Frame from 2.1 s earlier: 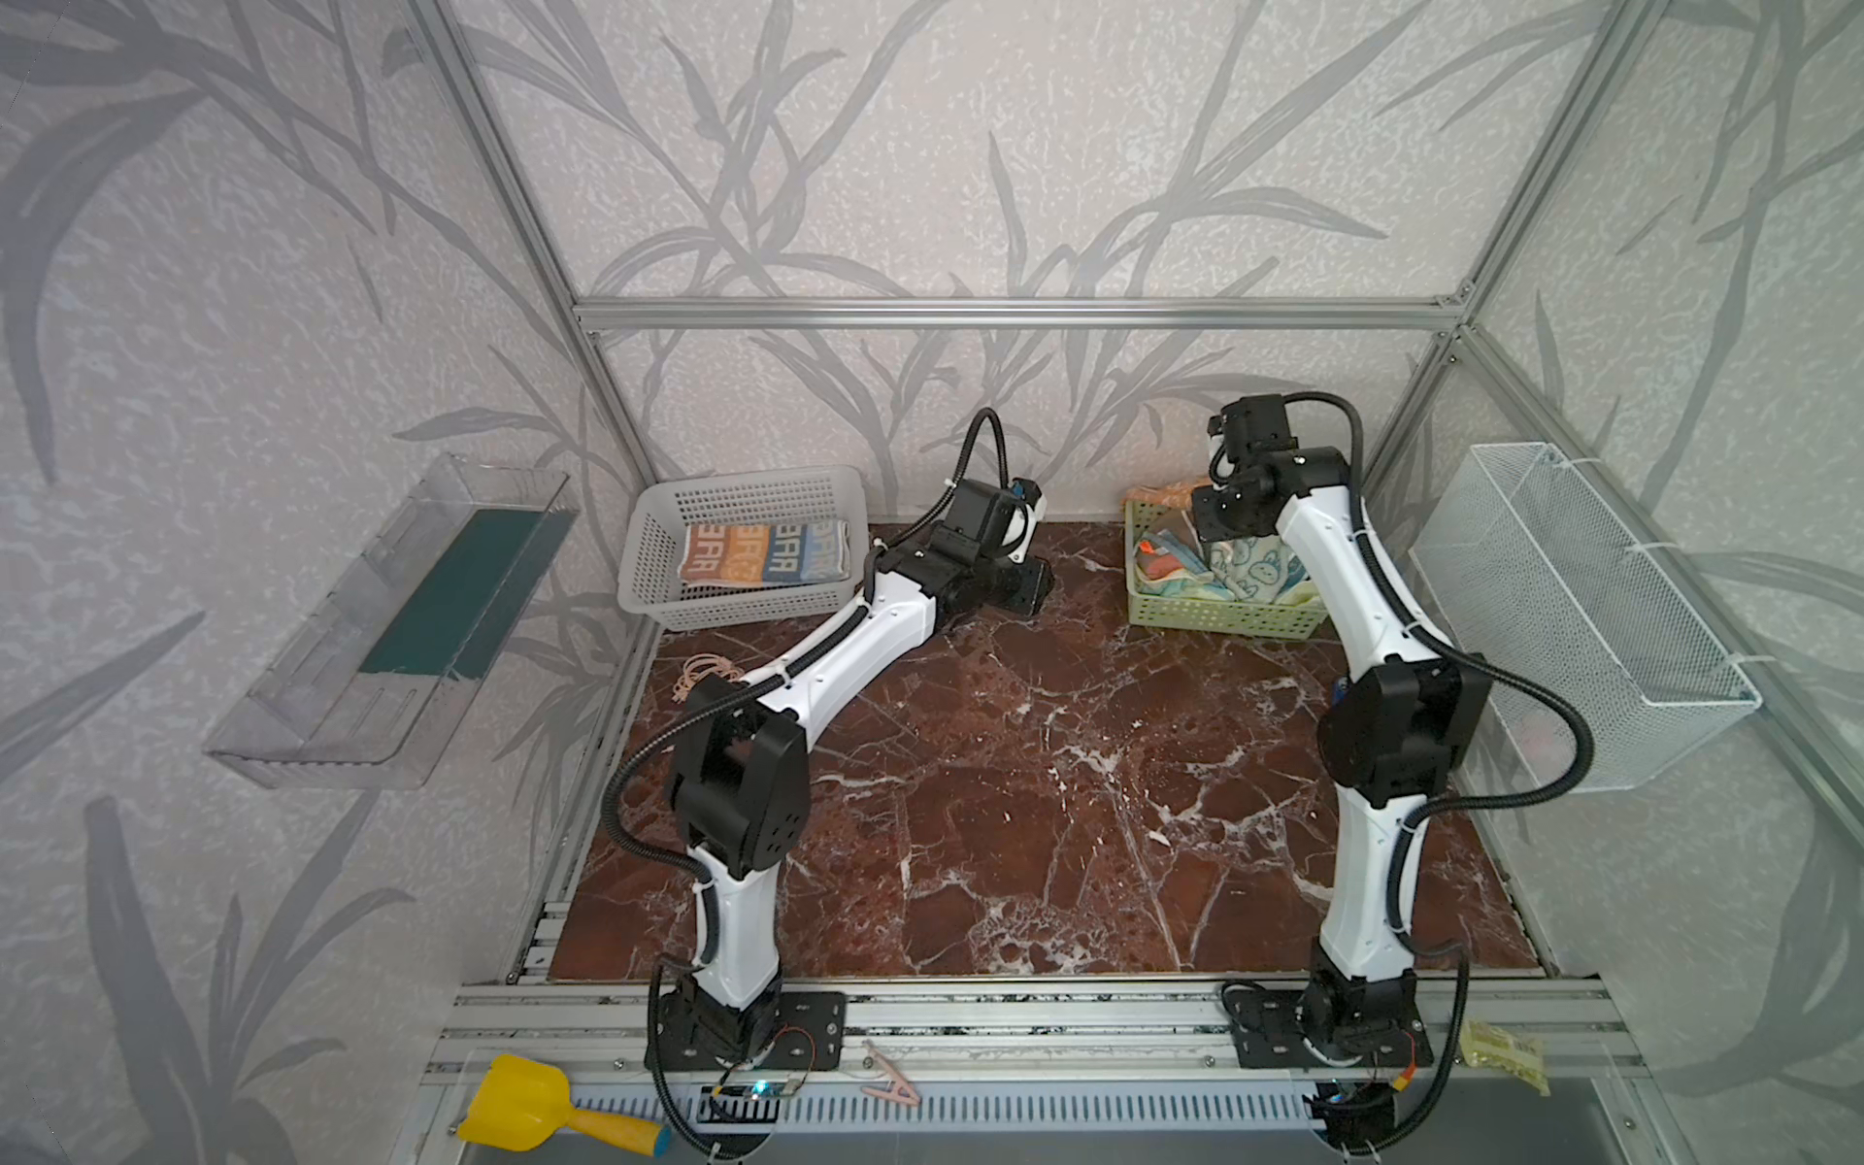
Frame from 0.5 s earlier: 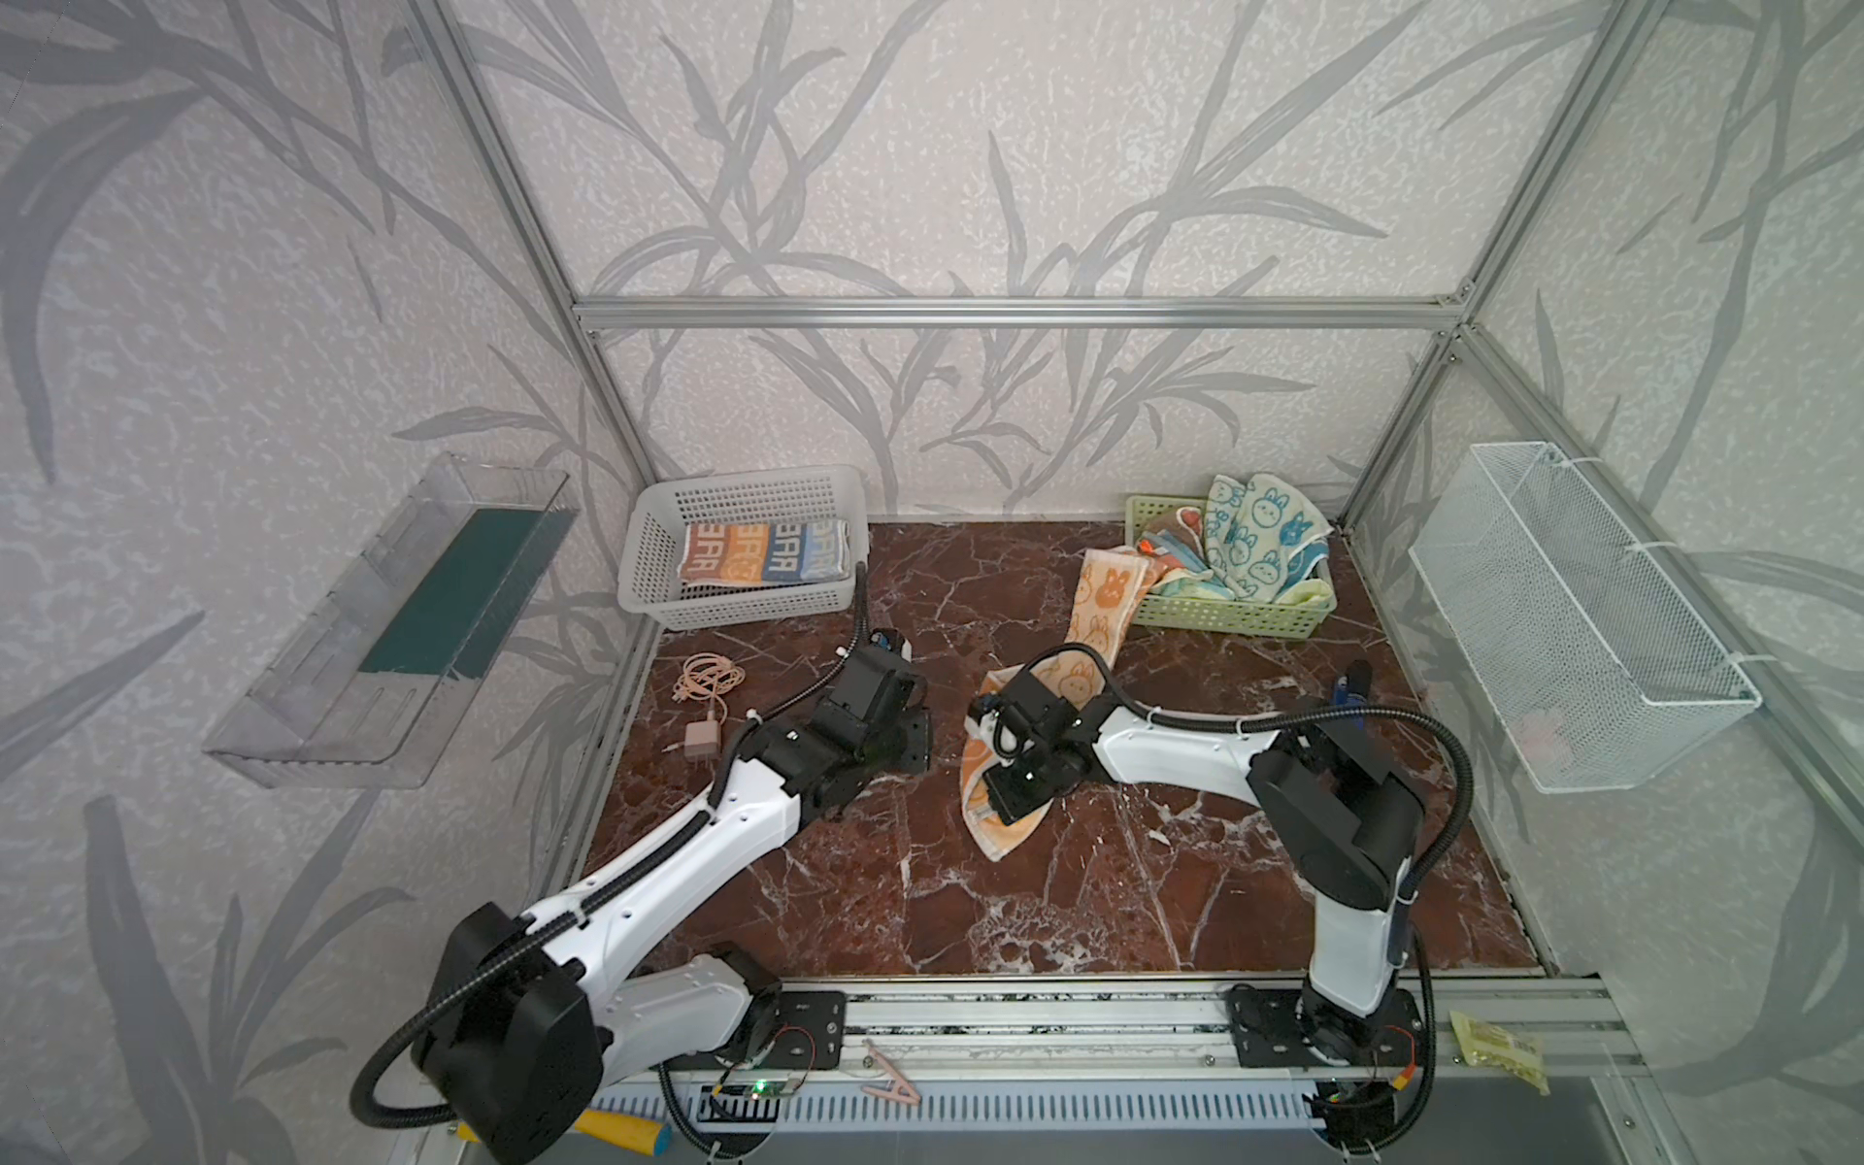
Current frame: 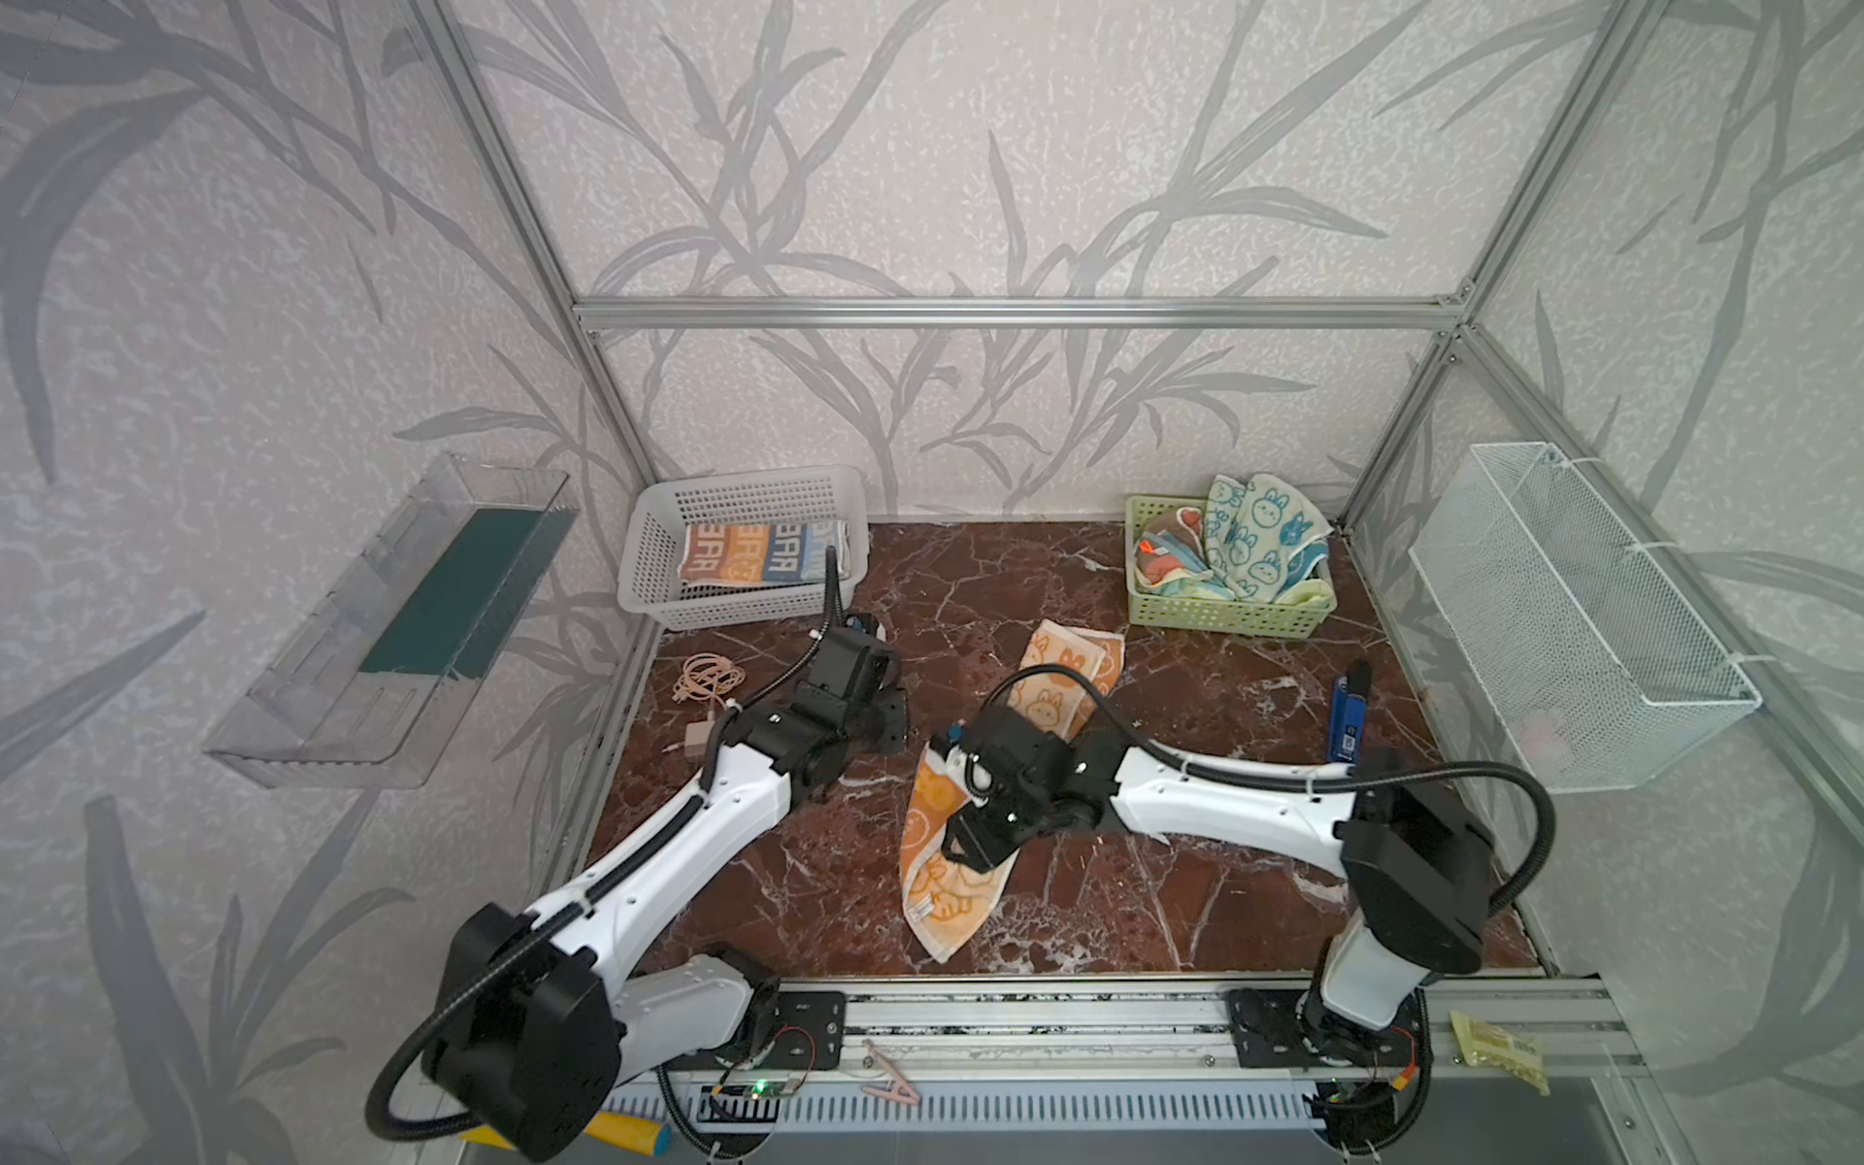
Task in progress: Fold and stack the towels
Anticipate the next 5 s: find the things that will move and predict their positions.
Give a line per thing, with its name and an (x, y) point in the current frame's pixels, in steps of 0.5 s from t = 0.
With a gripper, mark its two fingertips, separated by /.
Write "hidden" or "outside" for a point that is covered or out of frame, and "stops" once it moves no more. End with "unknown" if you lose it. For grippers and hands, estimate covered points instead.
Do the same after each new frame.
orange bunny towel: (999, 786) (999, 786) (999, 786) (994, 791) (980, 806) (970, 813) (970, 813) (967, 815) (970, 719) (1045, 583) (1042, 631)
robot's left gripper: (875, 711)/(907, 711) (1036, 656)/(1066, 663) (1089, 653)/(1117, 663) (1101, 662)/(1101, 662) (1039, 685)/(1039, 685) (953, 732)/(953, 732) (958, 736)/(958, 736) (947, 728)/(947, 728) (931, 587)/(931, 587) (868, 486)/(868, 486) (896, 490)/(896, 490)
robot's right gripper: (946, 851)/(969, 833) (1121, 738)/(1146, 739) (1143, 755)/(1165, 762) (1142, 755)/(1164, 761) (1145, 756)/(1167, 762) (1073, 670)/(1096, 671) (1030, 658)/(1055, 653) (1023, 676)/(1025, 675) (1055, 560)/(1056, 560) (1180, 470)/(1182, 469) (1168, 487)/(1170, 486)

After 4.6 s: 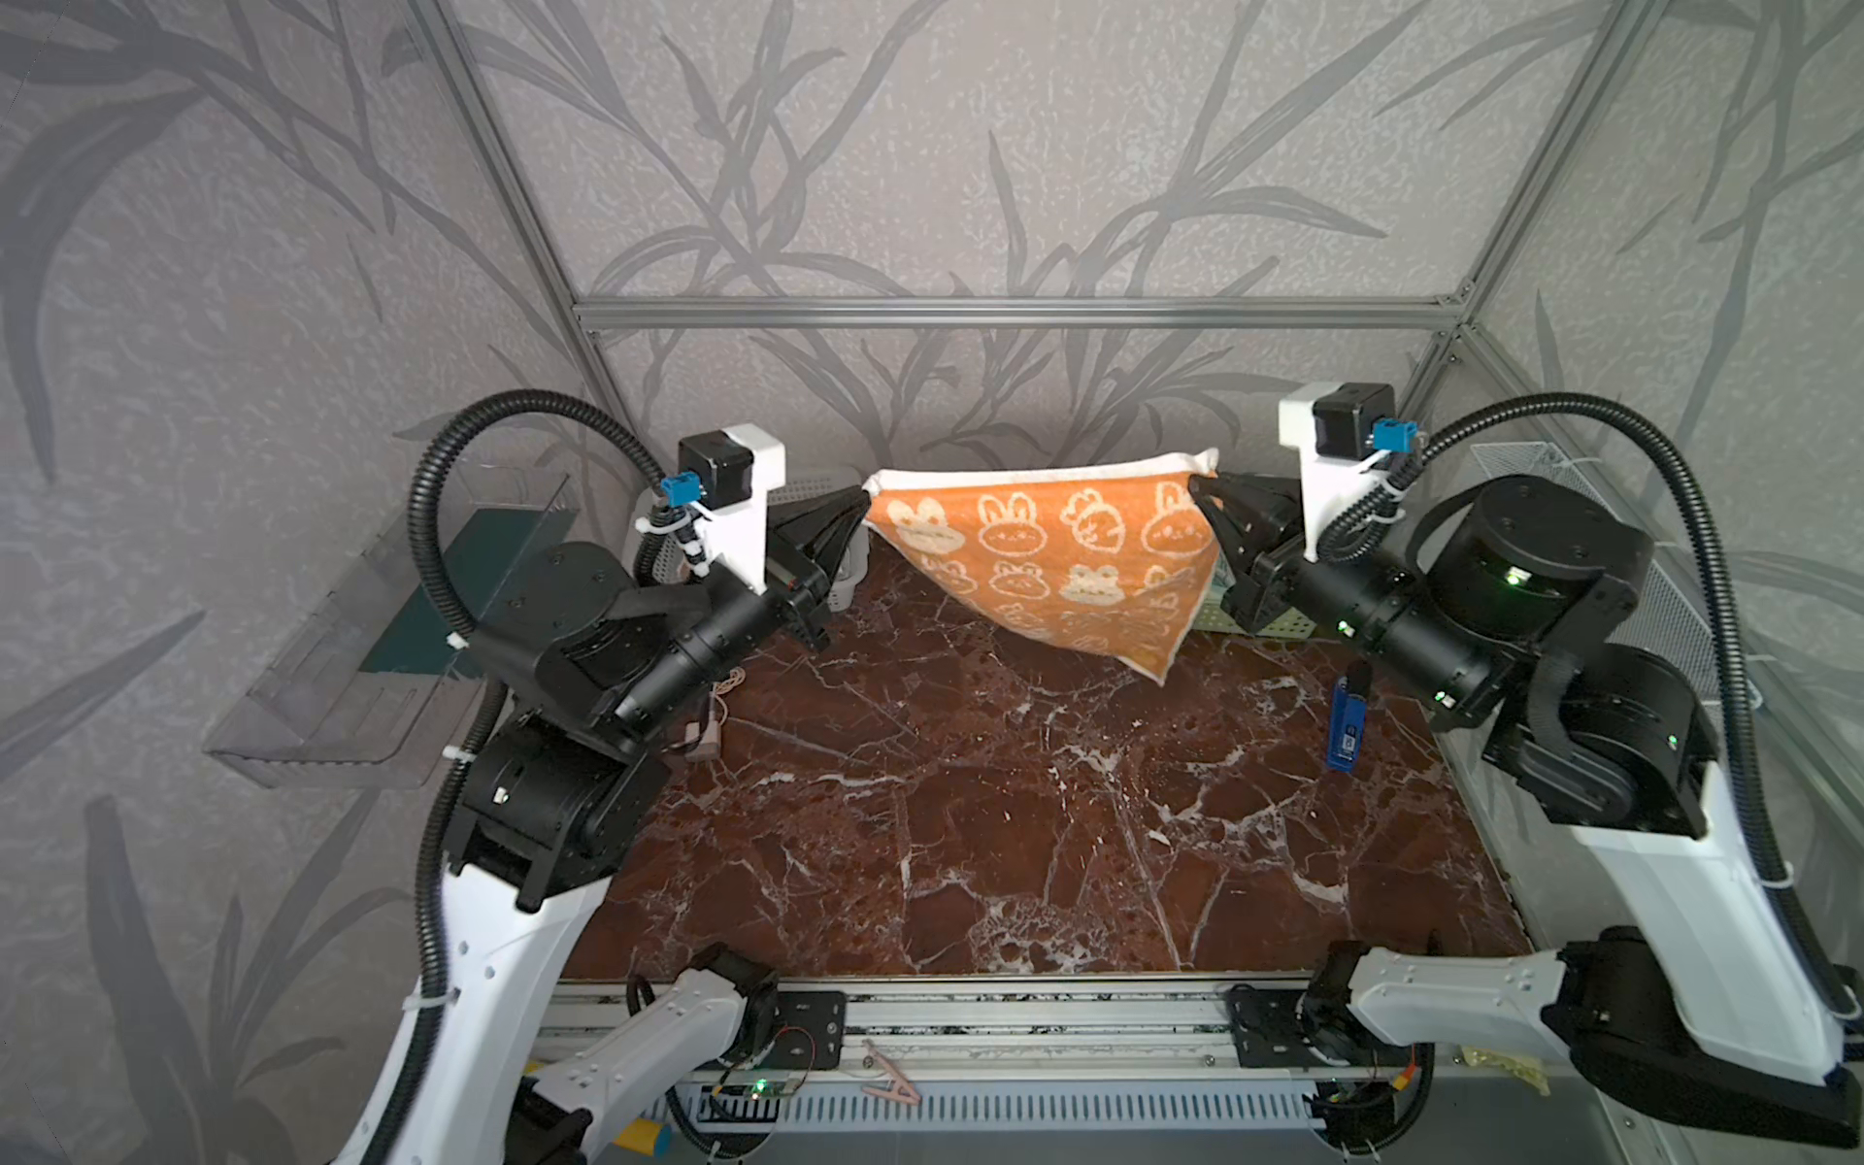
orange bunny towel: (1060, 556) (1037, 650) (1012, 697) (993, 692) (993, 711) (993, 722) (993, 740) (996, 752) stops
robot's left gripper: (861, 491)/(861, 491) (909, 488)/(909, 488) (908, 559)/(908, 559) (906, 523)/(906, 523) (893, 587)/(893, 587) (886, 617)/(886, 617) (888, 662)/(888, 662) (897, 725)/(897, 725) (898, 711)/(898, 711) (902, 759)/(902, 759) (901, 750)/(901, 750)
robot's right gripper: (1197, 476)/(1199, 475) (1154, 478)/(1156, 478) (1045, 565)/(1046, 565) (1037, 533)/(1038, 533) (1052, 577)/(1053, 577) (1057, 610)/(1058, 610) (1056, 643)/(1056, 643) (1068, 704)/(1069, 704) (1073, 691)/(1074, 691) (1077, 755)/(1078, 755) (1079, 746)/(1079, 746)

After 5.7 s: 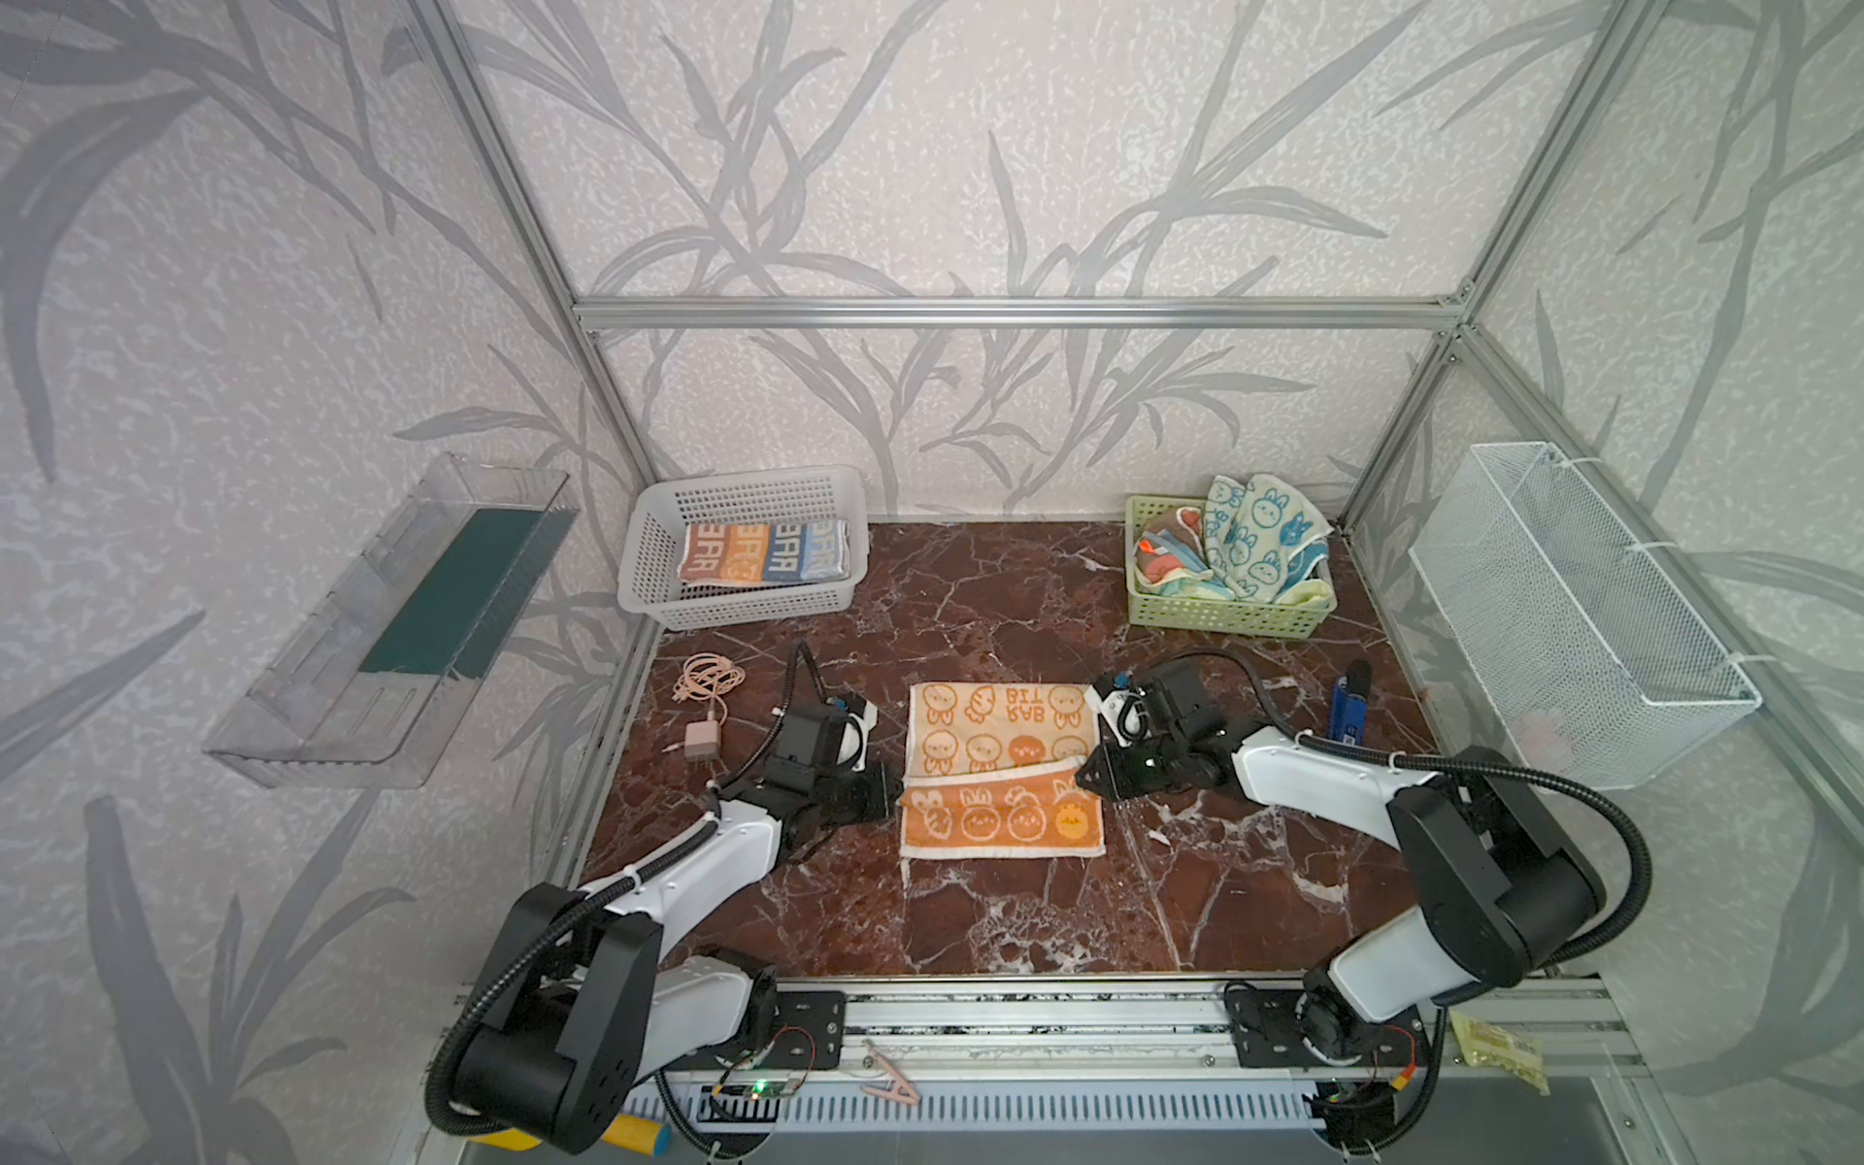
robot's left gripper: (900, 788)/(901, 788) (872, 785)/(894, 781) (924, 759)/(951, 759) (929, 794)/(960, 798) (913, 883)/(945, 890) (891, 855)/(932, 862) (878, 754)/(918, 750) (898, 736)/(925, 725) (918, 723)/(918, 723) (917, 689)/(917, 689) (911, 667)/(911, 667)
robot's right gripper: (1077, 780)/(1085, 779) (1099, 792)/(1119, 787) (1048, 758)/(1078, 751) (1046, 804)/(1074, 793) (1074, 895)/(1102, 880) (1092, 830)/(1122, 818) (1069, 728)/(1099, 727) (1057, 719)/(1086, 721) (1058, 713)/(1068, 714) (1070, 680)/(1070, 680) (1084, 652)/(1085, 652)

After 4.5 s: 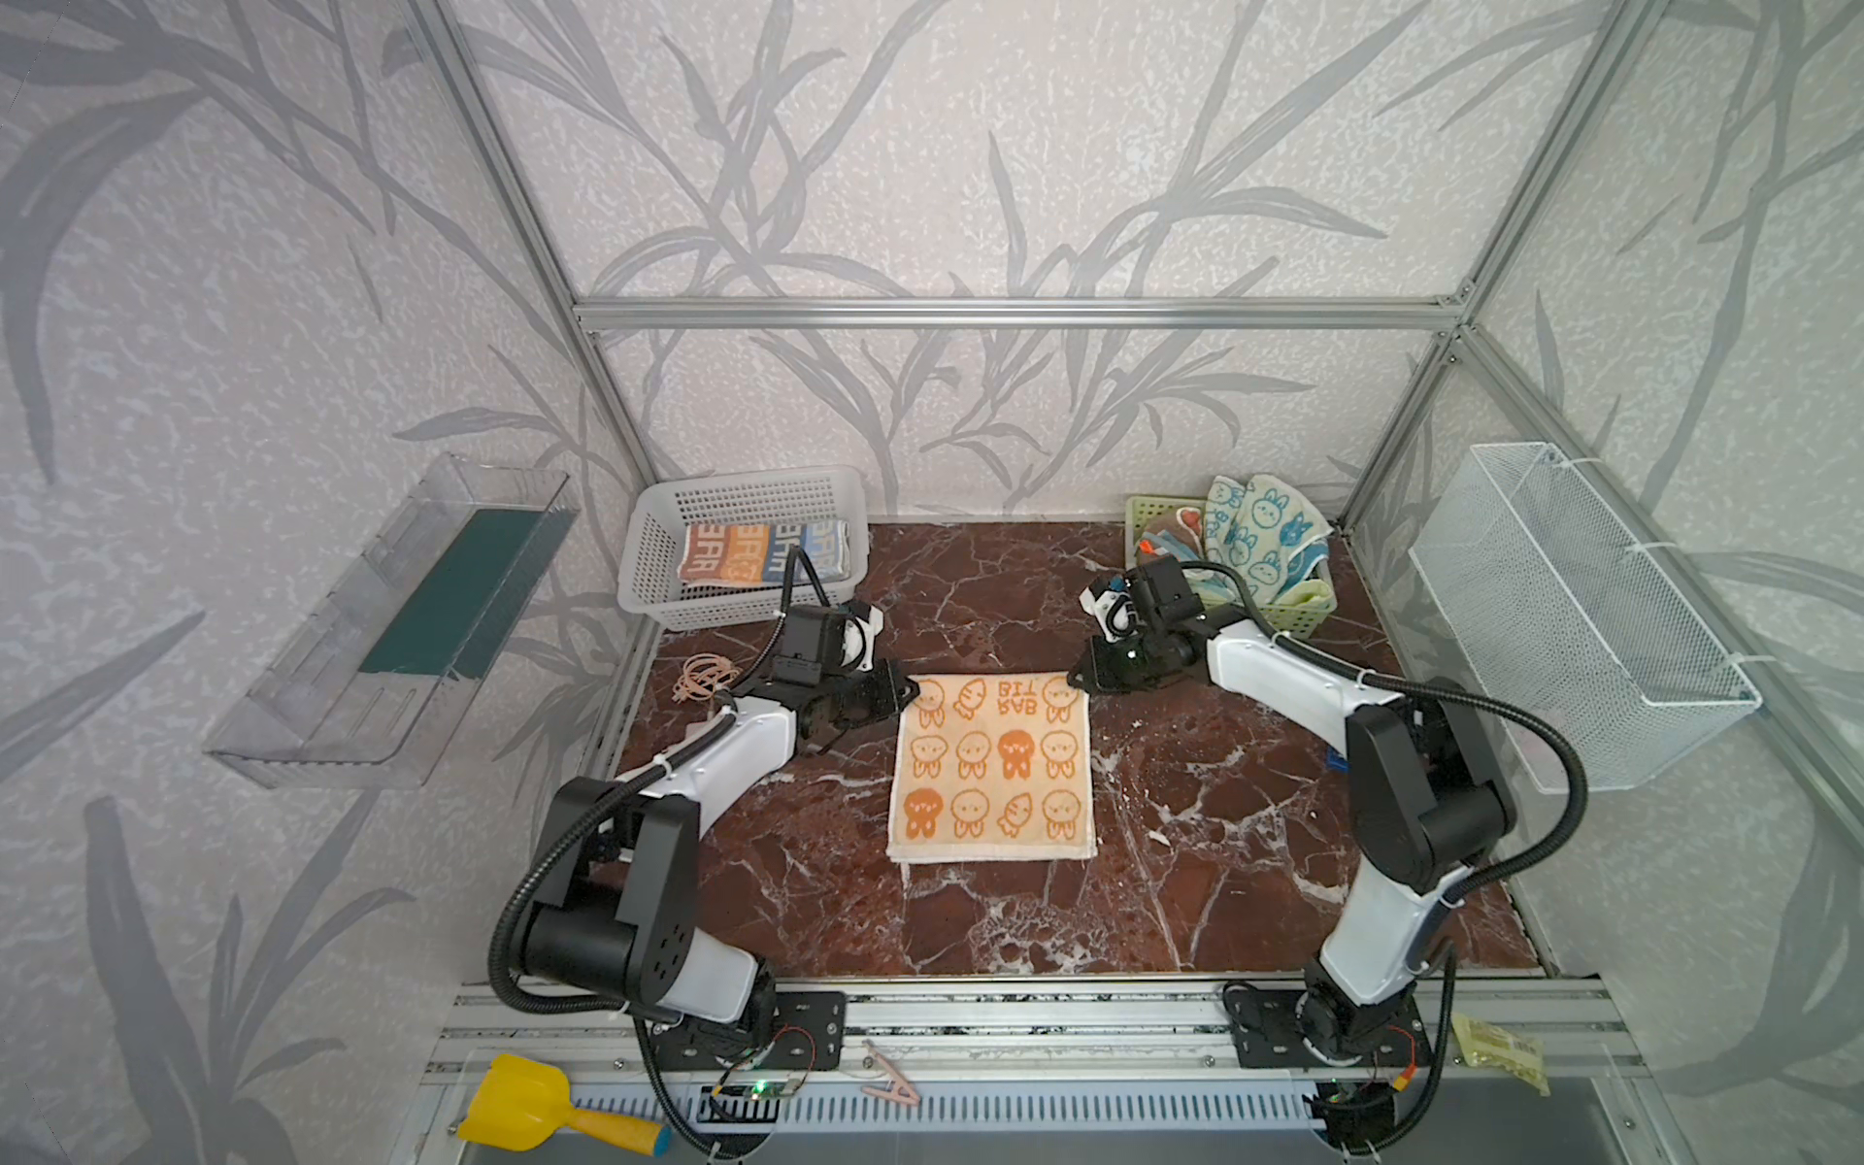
orange bunny towel: (993, 766) (996, 737) (1008, 722) (1031, 765) (1013, 752) (1004, 761) (1005, 773) (1011, 775) (1011, 775) (1011, 775) (1002, 754)
robot's left gripper: (917, 689)/(917, 689) (911, 667)/(911, 667) (926, 670)/(926, 670) (934, 692)/(934, 692) (925, 683)/(925, 683) (919, 692)/(919, 692) (912, 745)/(914, 745) (873, 743)/(894, 743) (879, 749)/(908, 737) (906, 800)/(936, 782) (934, 792)/(934, 792)
robot's right gripper: (1070, 680)/(1070, 680) (1084, 652)/(1085, 652) (1101, 659)/(1102, 659) (1155, 690)/(1156, 690) (1089, 669)/(1091, 669) (1088, 684)/(1089, 684) (1086, 731)/(1087, 730) (1091, 730)/(1114, 724) (1100, 754)/(1127, 752) (1094, 785)/(1103, 785) (1087, 788)/(1114, 786)

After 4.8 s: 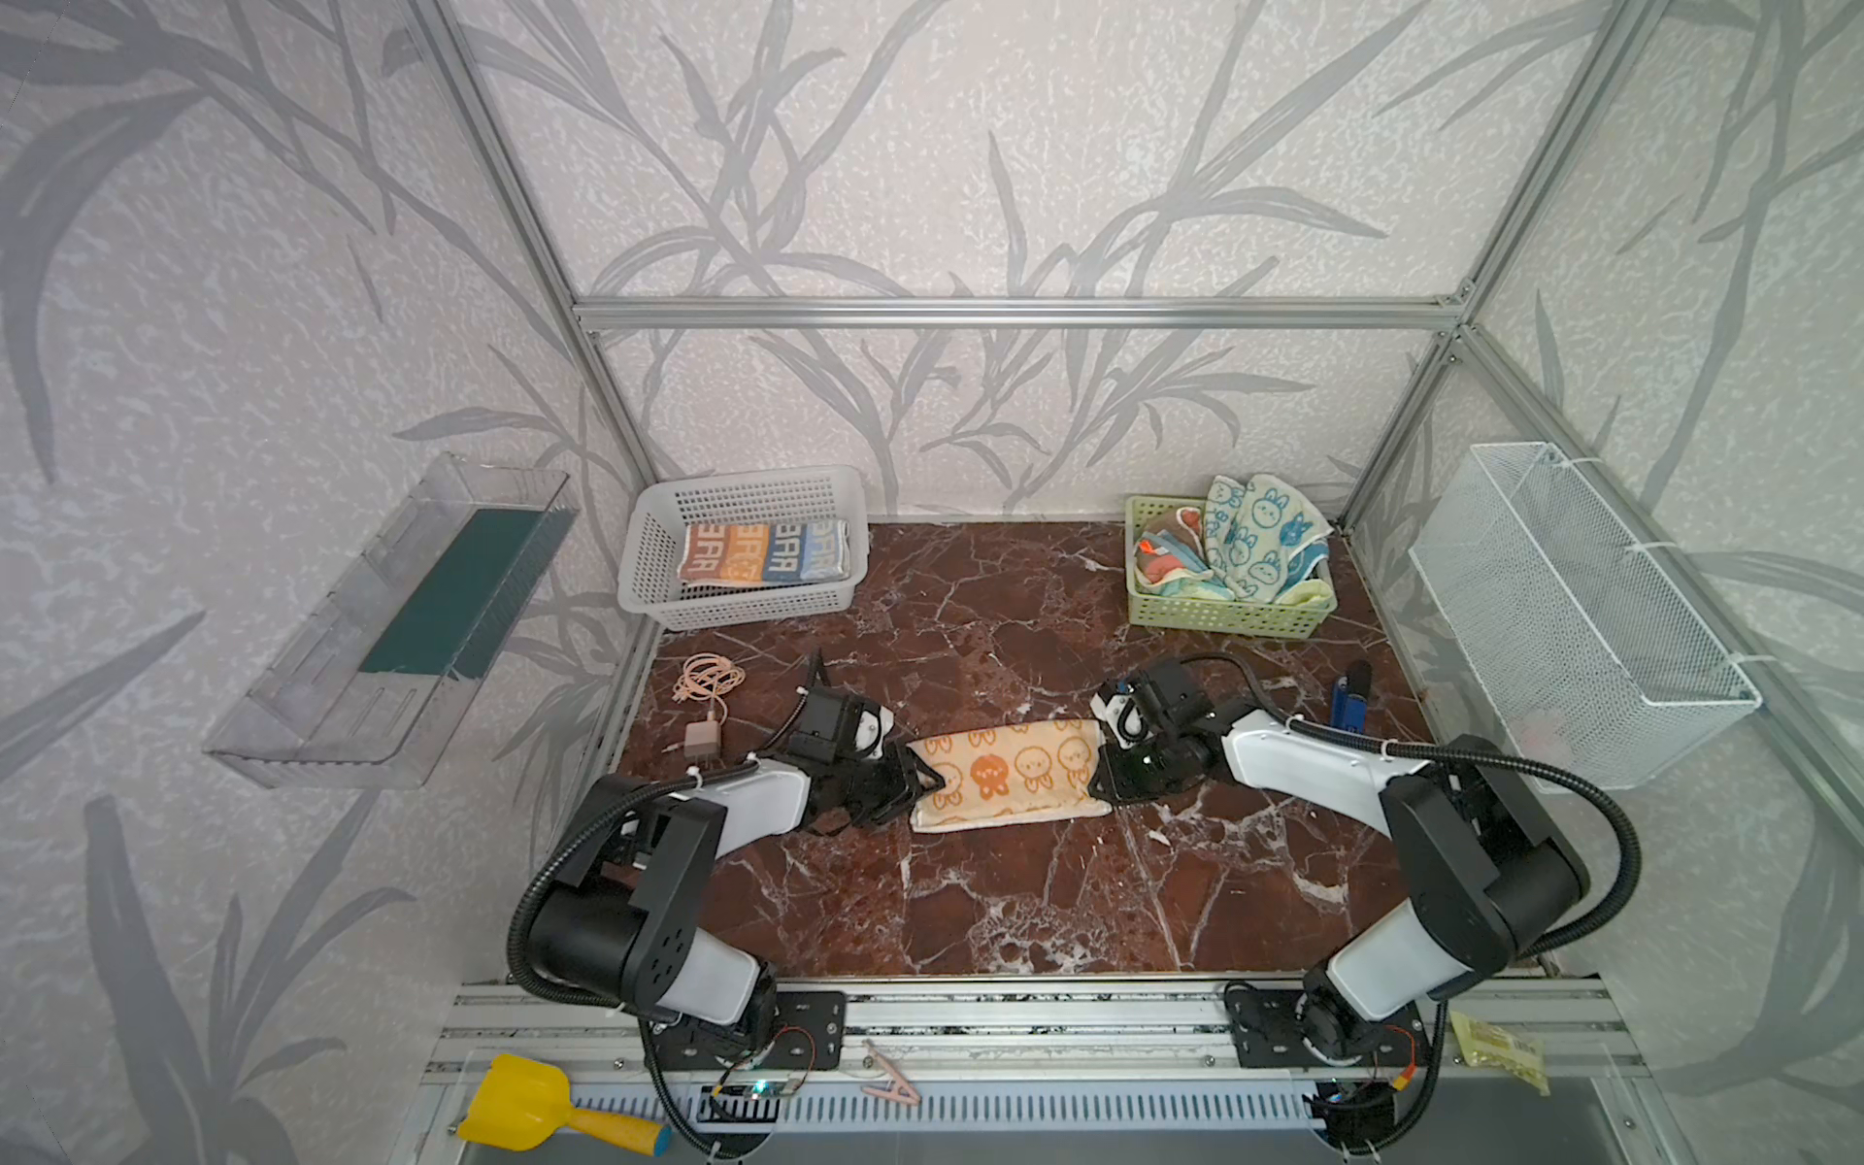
orange bunny towel: (1011, 775) (989, 724) (947, 616) (854, 542) (814, 525) (781, 542) (775, 548) stops
robot's left gripper: (926, 798)/(943, 786) (924, 729)/(925, 729) (905, 578)/(905, 578) (802, 510)/(802, 510) (749, 509)/(749, 509) (719, 524)/(719, 524) (679, 541)/(707, 546) (695, 501)/(725, 506) (880, 493)/(906, 502) (929, 540)/(954, 549) (929, 526)/(956, 534)
robot's right gripper: (1090, 792)/(1098, 791) (1112, 749)/(1145, 745) (1136, 739)/(1171, 734) (1116, 706)/(1150, 703) (1091, 664)/(1124, 659) (1087, 663)/(1120, 657) (1104, 603)/(1138, 598) (1162, 534)/(1198, 532) (1162, 584)/(1200, 585) (1170, 588)/(1183, 589) (1194, 516)/(1197, 516)

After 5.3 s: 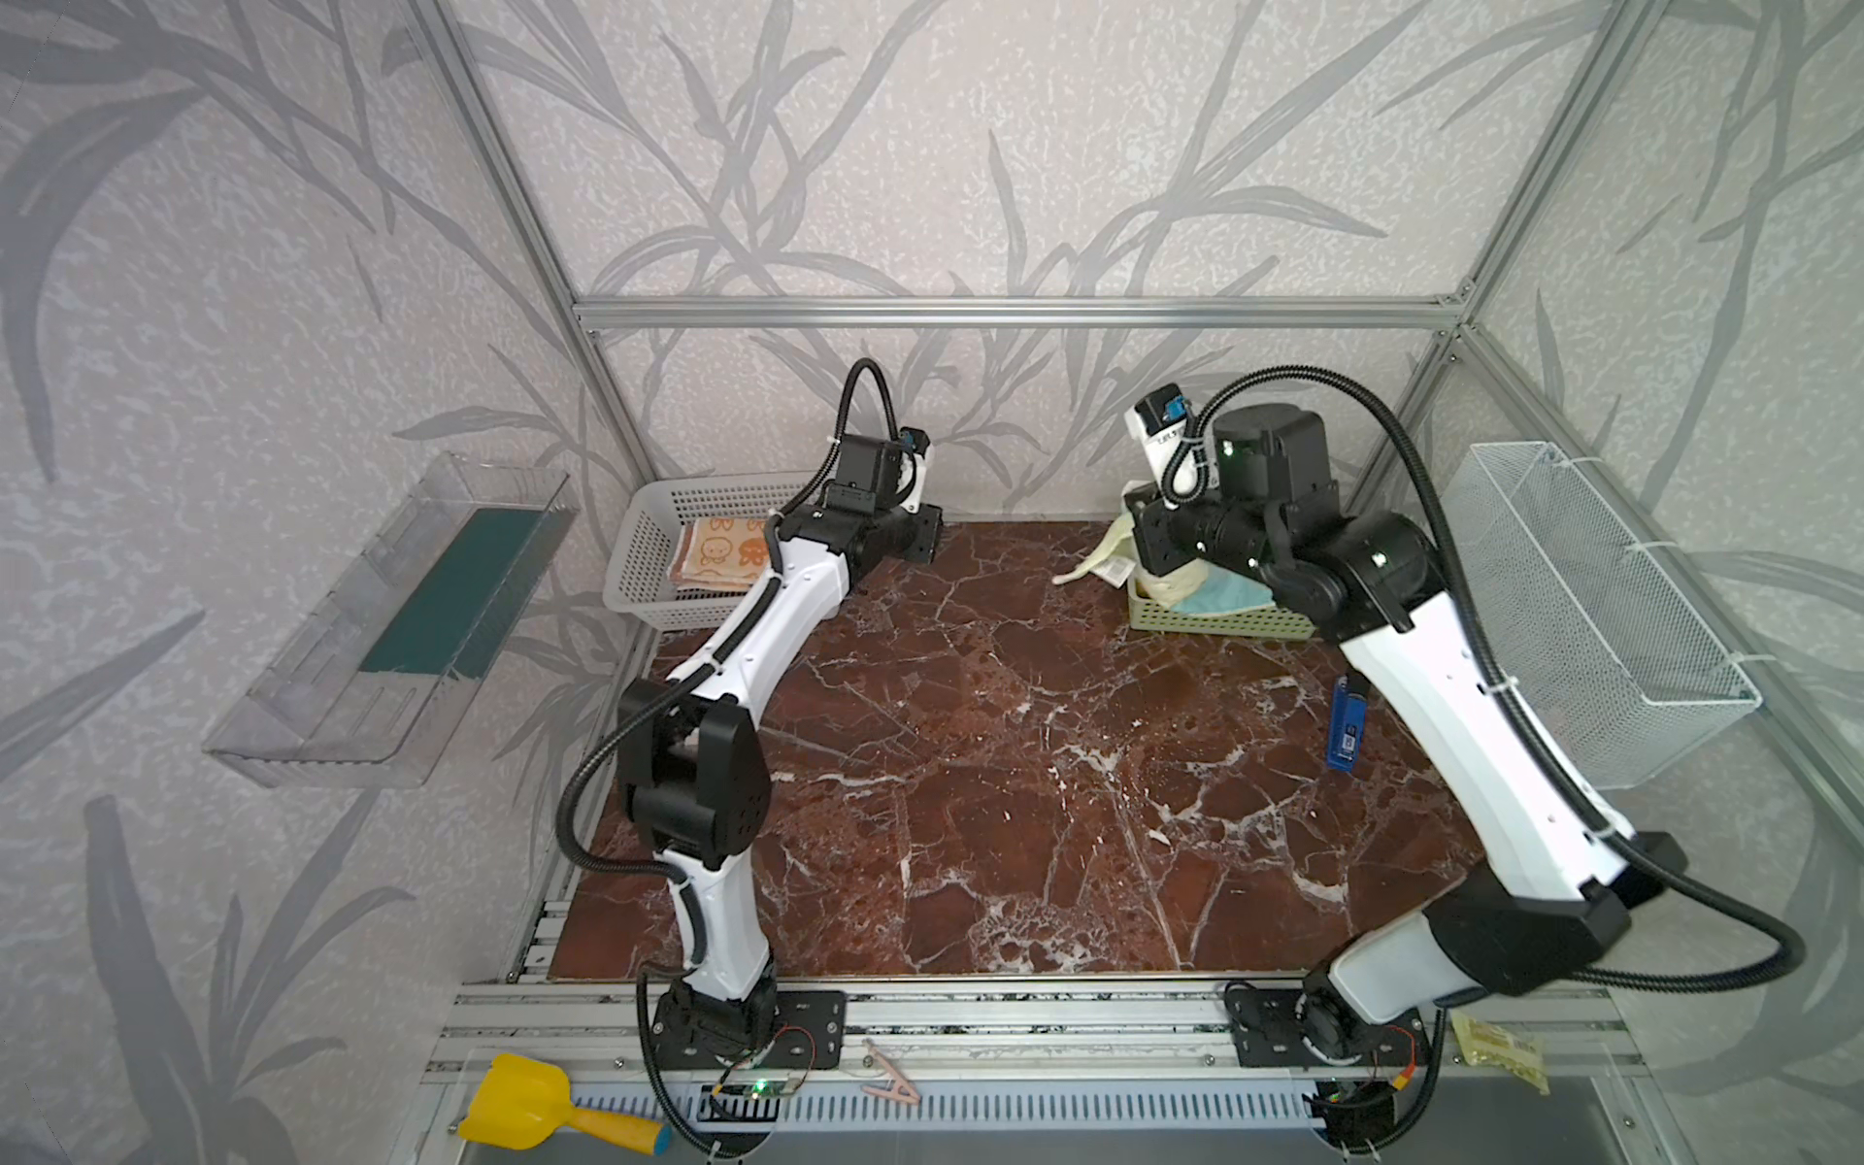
yellow and teal towel: (1171, 565) (1089, 685) (1038, 759) (995, 779) (976, 786) (976, 786) (976, 786) (974, 786) (970, 788) (986, 767) (1089, 632)
robot's left gripper: (916, 521)/(944, 528) (887, 590)/(916, 594) (1021, 744)/(1042, 755) (932, 809)/(938, 812) (958, 741)/(983, 754) (1107, 717)/(1129, 740) (1101, 695)/(1121, 716) (1107, 707)/(1107, 707) (1115, 697)/(1115, 697) (1061, 665)/(1061, 665) (1008, 570)/(1008, 570)
robot's right gripper: (1133, 497)/(1136, 496) (1065, 706)/(1099, 688) (1122, 737)/(1161, 736) (1133, 735)/(1169, 738) (1147, 747)/(1159, 751) (1163, 779)/(1168, 781) (1159, 781)/(1161, 782) (1148, 774)/(1173, 785) (1118, 748)/(1149, 760) (1117, 742)/(1119, 743) (1178, 566)/(1180, 566)

